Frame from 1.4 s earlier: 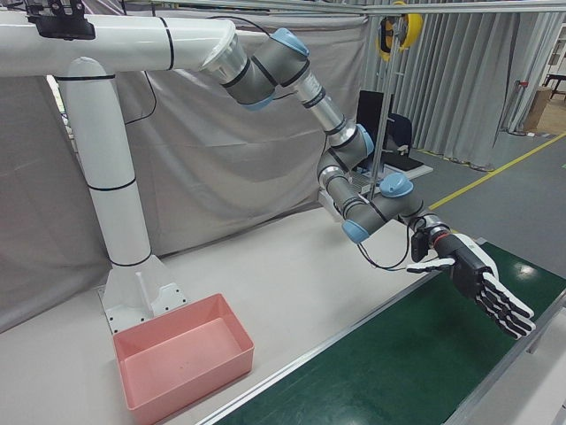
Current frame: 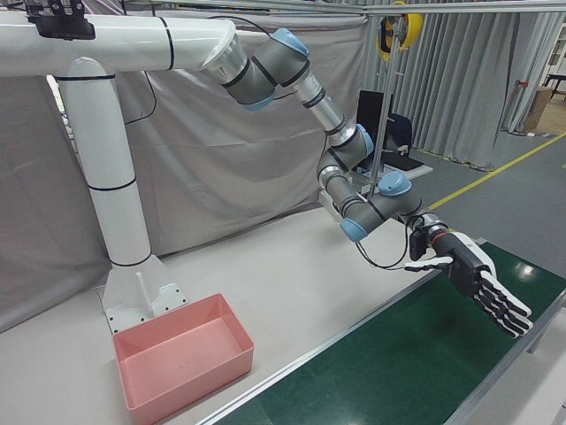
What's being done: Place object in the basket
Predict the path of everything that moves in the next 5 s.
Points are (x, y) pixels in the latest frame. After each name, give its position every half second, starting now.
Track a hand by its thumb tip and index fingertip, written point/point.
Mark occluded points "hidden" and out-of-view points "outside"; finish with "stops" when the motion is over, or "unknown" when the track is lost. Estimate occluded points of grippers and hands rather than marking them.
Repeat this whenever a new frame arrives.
orange drink bottle with yellow cap: hidden hidden hidden hidden hidden hidden hidden (302, 419) (319, 406) (345, 386) (369, 368)
five-fingered robot hand: (405, 267)/(529, 313) (399, 273)/(519, 325) (392, 279)/(510, 337) (390, 283)/(507, 342) (400, 280)/(520, 331) (388, 282)/(508, 333) (374, 296)/(493, 360) (360, 313)/(480, 393) (351, 317)/(471, 405) (348, 313)/(468, 403) (345, 310)/(466, 401)

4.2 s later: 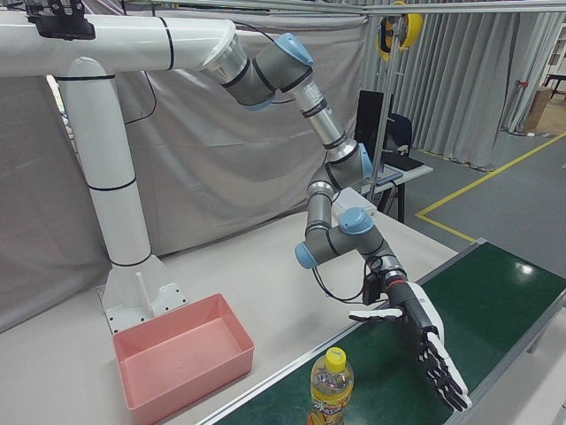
orange drink bottle with yellow cap: (330, 398) (355, 379) (379, 361) (378, 343) (368, 326) (356, 310) (296, 311) (236, 312) (195, 310) (188, 301) (177, 328)
five-fingered robot hand: (349, 315)/(470, 405) (347, 312)/(468, 402) (345, 309)/(466, 400) (343, 303)/(434, 367) (342, 295)/(393, 326) (338, 289)/(351, 287) (277, 286)/(282, 295) (217, 284)/(213, 302) (174, 277)/(166, 303) (165, 263)/(159, 291) (155, 252)/(133, 315)

